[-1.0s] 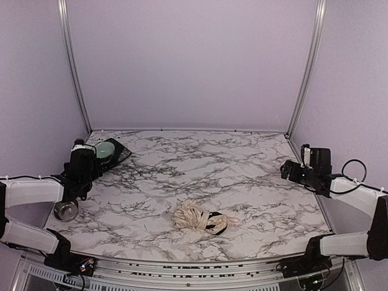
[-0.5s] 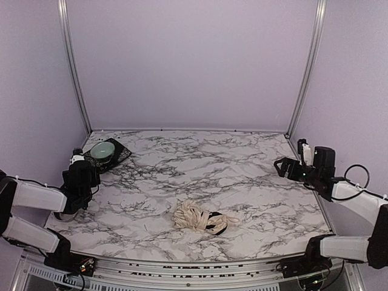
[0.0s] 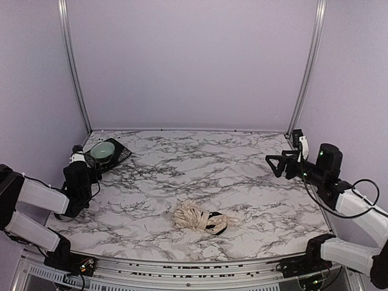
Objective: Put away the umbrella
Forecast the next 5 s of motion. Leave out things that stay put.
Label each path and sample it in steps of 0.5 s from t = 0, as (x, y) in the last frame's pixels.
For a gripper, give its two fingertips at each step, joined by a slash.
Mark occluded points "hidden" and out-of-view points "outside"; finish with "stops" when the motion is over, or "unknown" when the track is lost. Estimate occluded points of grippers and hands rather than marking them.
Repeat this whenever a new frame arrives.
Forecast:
beige folded umbrella: (201, 219) (201, 219) (201, 219) (196, 206) (204, 180) (216, 148) (231, 158) (235, 184) (228, 189) stops
robot's left gripper: (72, 165)/(93, 161) (75, 163)/(96, 159) (77, 162)/(98, 160) (79, 160)/(100, 159) (124, 130)/(141, 146) (159, 143)/(162, 182) (160, 147)/(179, 161) (150, 145)/(172, 156) (144, 143)/(167, 155) (109, 138)/(133, 142) (83, 153)/(105, 151)
robot's right gripper: (266, 158)/(282, 153) (224, 198)/(235, 178) (201, 230)/(208, 205) (200, 222)/(203, 213) (205, 183)/(200, 171) (207, 171)/(206, 161) (234, 157)/(243, 156) (230, 189)/(239, 189) (216, 190)/(240, 190) (243, 149)/(267, 154) (287, 159)/(305, 167)

